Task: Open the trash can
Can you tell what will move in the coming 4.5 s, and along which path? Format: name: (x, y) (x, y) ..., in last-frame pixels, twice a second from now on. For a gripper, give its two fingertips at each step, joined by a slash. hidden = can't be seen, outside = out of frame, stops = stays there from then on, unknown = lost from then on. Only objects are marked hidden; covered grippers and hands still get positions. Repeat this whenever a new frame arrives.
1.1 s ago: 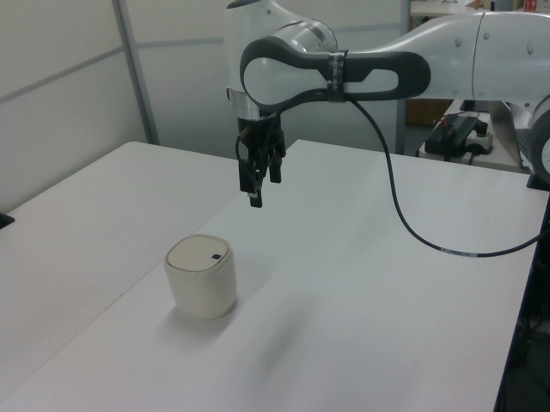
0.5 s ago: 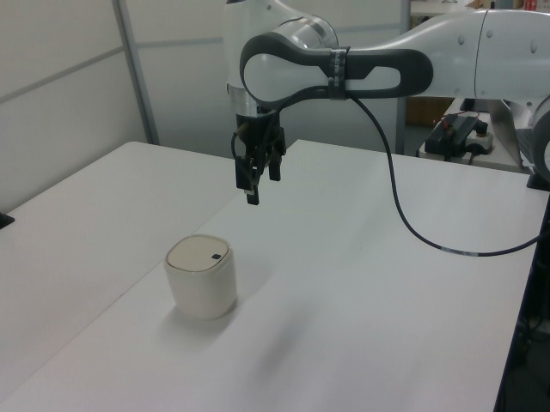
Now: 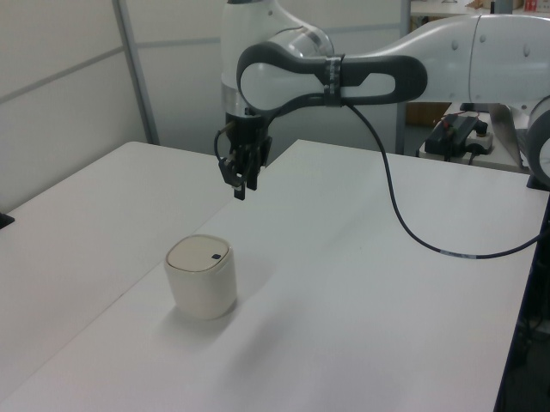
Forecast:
cream trash can lid: (198, 254) (198, 254) (198, 254) (198, 254) (197, 254) (197, 253) (177, 231) stops
gripper: (253, 188)/(241, 198) (220, 225)/(220, 225) (220, 238)/(220, 238) (220, 249)/(219, 249) (220, 256)/(220, 256) (219, 254)/(219, 255) (241, 193)/(229, 202) (283, 171)/(259, 192) (294, 162)/(270, 185) (295, 165)/(271, 188)

